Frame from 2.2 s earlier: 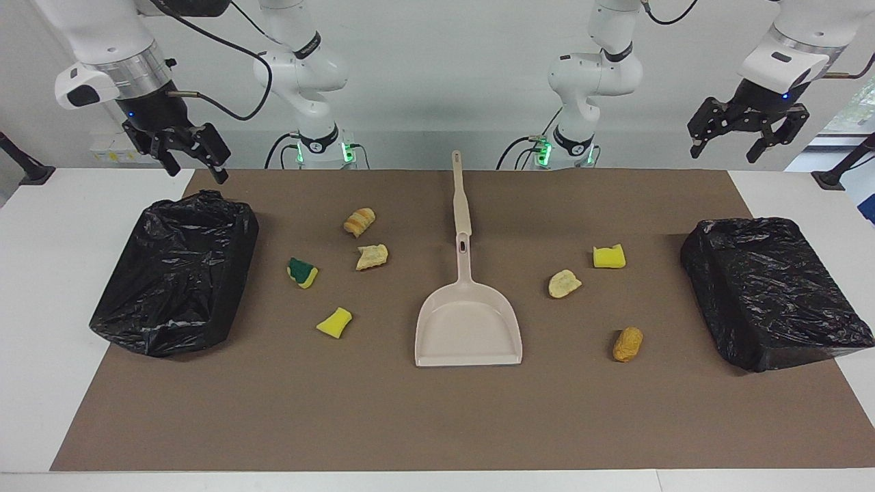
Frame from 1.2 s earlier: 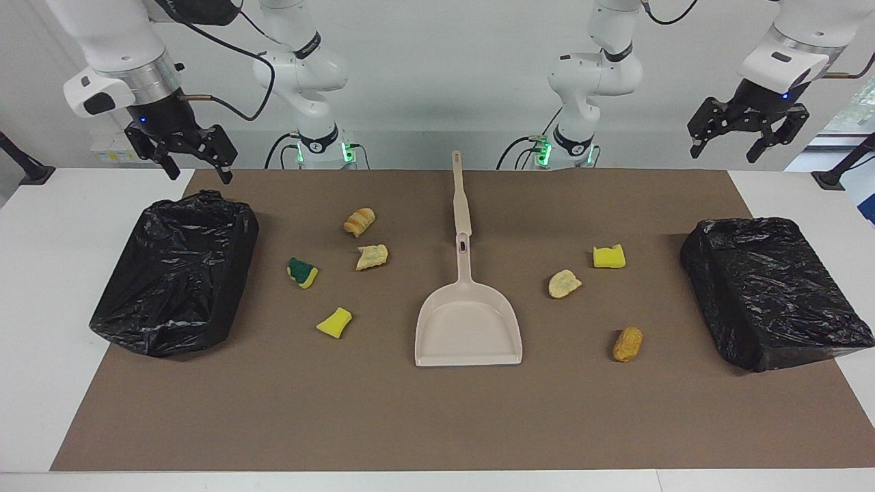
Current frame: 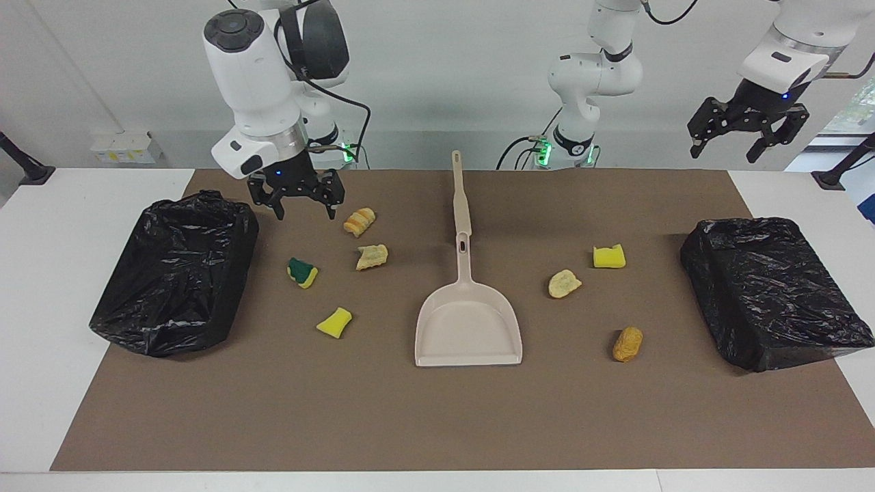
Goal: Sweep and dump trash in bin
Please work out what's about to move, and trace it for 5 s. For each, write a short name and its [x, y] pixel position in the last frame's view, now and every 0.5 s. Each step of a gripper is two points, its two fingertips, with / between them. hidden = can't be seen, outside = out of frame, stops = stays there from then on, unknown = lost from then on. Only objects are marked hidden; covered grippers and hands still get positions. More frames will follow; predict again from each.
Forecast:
beige dustpan: [468, 318] [468, 318] [468, 318] [468, 318] [468, 318] [468, 318] [468, 318] [448, 319] [406, 322] [373, 318] [367, 309]
robot's left gripper: [699, 154]/[752, 158] [698, 154]/[750, 158] [634, 150]/[685, 159] [556, 133]/[598, 143] [546, 131]/[584, 139] [539, 141]/[577, 147] [538, 143]/[576, 148] [532, 147]/[564, 153] [496, 146]/[527, 154] [456, 162]/[484, 168] [446, 171]/[470, 175]
robot's right gripper: [286, 218]/[333, 218] [353, 239]/[397, 242] [406, 253]/[447, 259] [444, 262]/[481, 269] [441, 269]/[473, 275] [440, 265]/[469, 268] [453, 263]/[466, 263] [439, 262]/[452, 262] [371, 267]/[384, 263] [319, 272]/[331, 264] [305, 279]/[313, 269]

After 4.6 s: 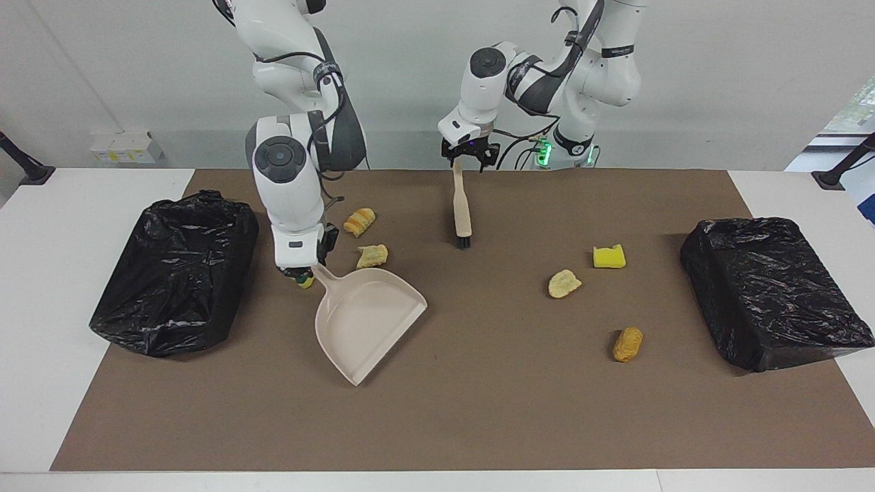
beige dustpan: [365, 316] [368, 306] [383, 297] [406, 291] [429, 291] [436, 287] stops
beige hand brush: [461, 204] [461, 204] [456, 204] [494, 227] [547, 250] [548, 252] [547, 252] [549, 252] [546, 253] [550, 254] [555, 255]
robot's left gripper: [452, 166]/[479, 171] [445, 170]/[467, 174] [451, 172]/[460, 174] [493, 188]/[503, 188] [555, 209]/[566, 211] [553, 210]/[563, 213] [550, 214]/[560, 216] [554, 215]/[564, 218] [552, 218]/[571, 223] stops
robot's right gripper: [310, 275]/[321, 266] [308, 279]/[315, 268] [323, 277]/[328, 266] [343, 274]/[348, 263] [370, 285]/[373, 274] [384, 280]/[385, 270] stops

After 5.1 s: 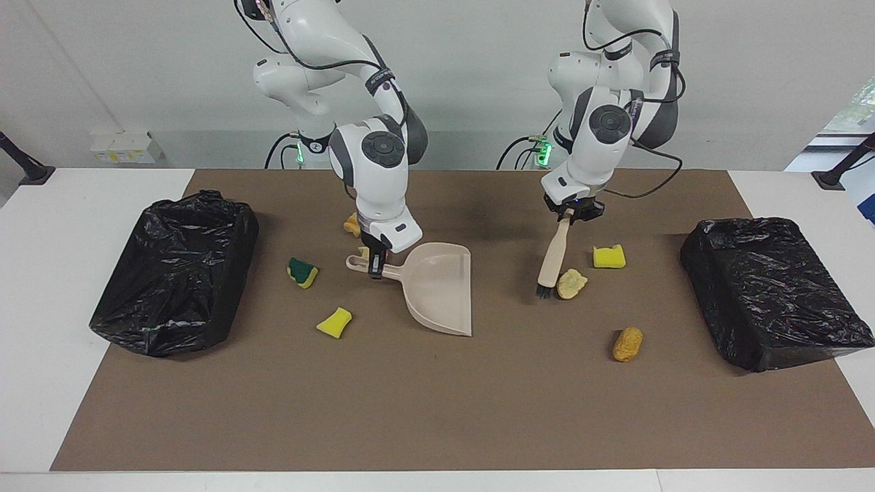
beige dustpan: [433, 283] [438, 279] [456, 274] [462, 273] [462, 273] [460, 272] [458, 272] stops
beige hand brush: [555, 256] [613, 290] [664, 344] [659, 348] [622, 288] [603, 271] [613, 255] [638, 244] [631, 244] [585, 253] [519, 247]
yellow sponge piece: [608, 256] [608, 256] [608, 256] [608, 256] [608, 256] [607, 256] [606, 256] [606, 256] [601, 257] [567, 265] [501, 262]
small croissant with pale underside: [571, 284] [571, 284] [571, 284] [571, 284] [570, 283] [556, 278] [548, 276] [548, 276] [547, 276] [530, 281] [477, 299]
golden brown nugget: [628, 343] [628, 343] [628, 343] [628, 343] [594, 290] [579, 276] [571, 271] [571, 271] [569, 271] [549, 276] [495, 284]
robot's left gripper: [561, 221]/[571, 224] [610, 239]/[621, 242] [674, 304]/[687, 308] [686, 318]/[697, 326] [650, 263]/[659, 270] [602, 239]/[611, 244] [613, 215]/[625, 216] [634, 209]/[644, 208] [613, 216]/[622, 215] [566, 229]/[575, 227] [503, 221]/[511, 220]
robot's right gripper: [377, 278]/[379, 267] [378, 277]/[379, 266] [404, 274]/[403, 264] [409, 277]/[408, 267] [408, 275]/[406, 265] [407, 275]/[406, 264] [405, 274]/[404, 264] stops

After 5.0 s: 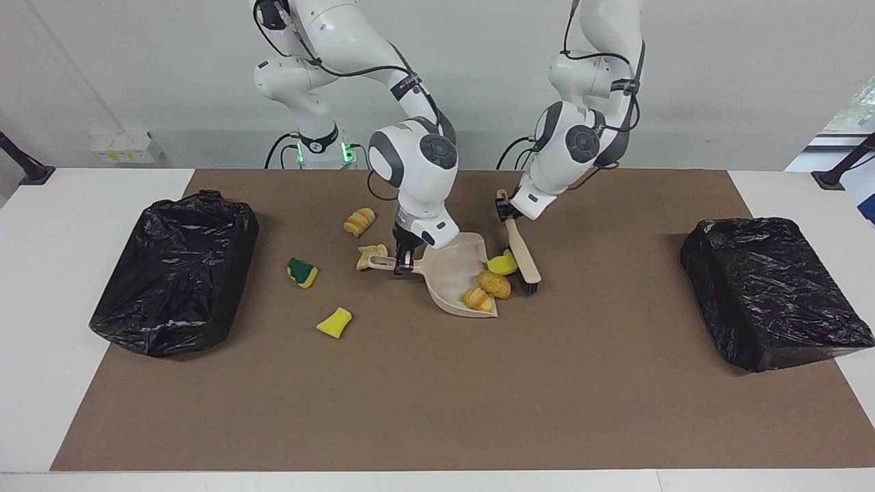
beige dustpan: [453, 271] [446, 273] [434, 279] [418, 278] [366, 277] [272, 271] [180, 259] [155, 252] [144, 238] [135, 224] [127, 217]
beige hand brush: [520, 247] [479, 242] [471, 230] [485, 217] [468, 195] [451, 178] [449, 177] [447, 180] stops
yellow sponge piece: [502, 262] [456, 260] [438, 265] [425, 263] [375, 261] [285, 253] [197, 243] [176, 241] [201, 238] [210, 234] [206, 232]
small croissant with pale underside: [477, 299] [466, 302] [449, 310] [436, 310] [385, 312] [285, 308] [180, 294] [156, 289] [154, 278] [183, 276] [211, 277]
golden brown nugget: [495, 284] [464, 283] [440, 286] [426, 284] [376, 284] [282, 277] [187, 264] [164, 260] [194, 260] [212, 256] [213, 253]
robot's left gripper: [503, 221]/[512, 220] [466, 212]/[475, 212] [458, 199]/[468, 200] [478, 183]/[489, 184] [461, 165]/[470, 165] [438, 152]/[447, 152] [438, 154]/[447, 153] [436, 152]/[445, 152] [437, 156]/[450, 156] [447, 168]/[480, 170] [501, 185]/[540, 186]
robot's right gripper: [398, 274]/[398, 264] [391, 276]/[391, 265] [375, 281]/[376, 271] [359, 280]/[361, 270] [305, 280]/[308, 268] [203, 273]/[208, 260] [103, 240]/[113, 229] [69, 226]/[79, 216] [73, 221]/[80, 208] [46, 197]/[53, 184] [41, 193]/[48, 180]

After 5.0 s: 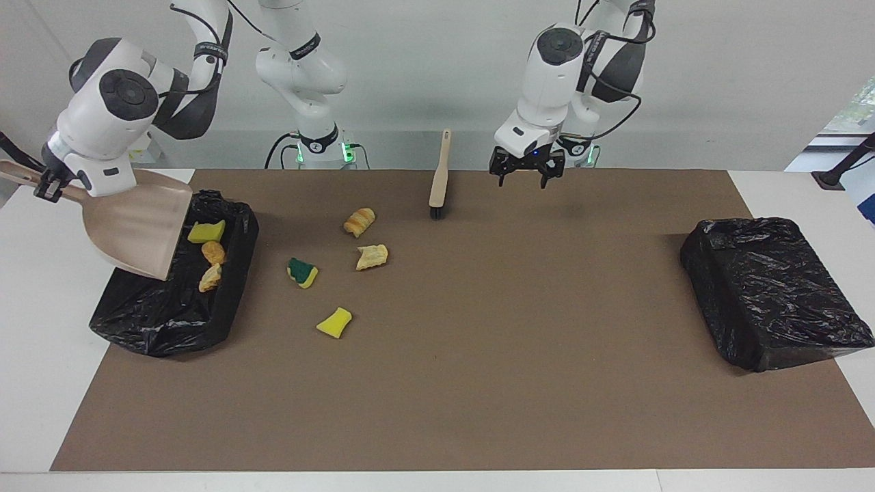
beige dustpan: [127, 217] [164, 238] [229, 262] [304, 277] [370, 297] [427, 301] [463, 309] [476, 314] stops
robot's left gripper: [501, 184]/[540, 186] [582, 174]/[627, 177] [634, 152]/[683, 156] [653, 165]/[703, 168] [652, 159]/[704, 165] [652, 158]/[703, 164] [652, 158]/[704, 163] [651, 157]/[703, 163] [645, 160]/[697, 166] [573, 197]/[621, 206] [497, 231]/[537, 237]
robot's right gripper: [41, 193]/[48, 180] [83, 207]/[94, 196] [162, 222]/[175, 213] [268, 226]/[282, 220] [354, 242]/[368, 239] [417, 241]/[430, 240] [458, 258]/[470, 258] [458, 258]/[484, 257] [432, 218]/[468, 218] [424, 184]/[457, 186] [428, 158]/[458, 161]

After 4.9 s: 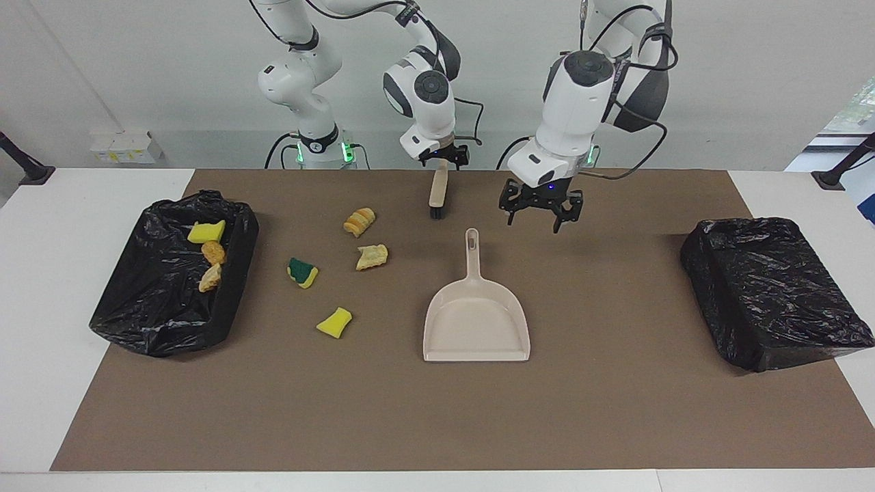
beige dustpan: [476, 314] [476, 314] [476, 314] [474, 315] [472, 311] [475, 293] [465, 261] [457, 244] [457, 241] [463, 243] [465, 246]
beige hand brush: [440, 180] [440, 180] [439, 180] [427, 184] [393, 202] [337, 238] [286, 253] [292, 255] [335, 258] [394, 251] [429, 242]
green and yellow sponge piece: [302, 273] [302, 273] [302, 273] [302, 273] [302, 273] [302, 273] [302, 273] [314, 275] [352, 277] [413, 269] [460, 262]
pale bread chunk: [372, 257] [372, 257] [372, 257] [372, 257] [372, 257] [372, 257] [372, 257] [372, 257] [376, 255] [412, 246] [458, 235]
robot's left gripper: [514, 223]/[556, 230] [465, 243]/[502, 250] [458, 252]/[493, 258] [463, 261]/[483, 264] [476, 267]/[489, 269] [505, 244]/[516, 250] [509, 227]/[516, 237] [500, 217]/[505, 226] [504, 217]/[508, 227] [509, 220]/[513, 229] [510, 223]/[515, 233]
robot's right gripper: [426, 165]/[457, 169] [430, 156]/[459, 159] [436, 160]/[452, 161] [433, 162]/[441, 163] [390, 180]/[399, 181] [334, 213]/[344, 214] [277, 221]/[287, 223] [285, 224]/[294, 227] [339, 228]/[349, 229] [389, 226]/[398, 225] [428, 213]/[436, 210]

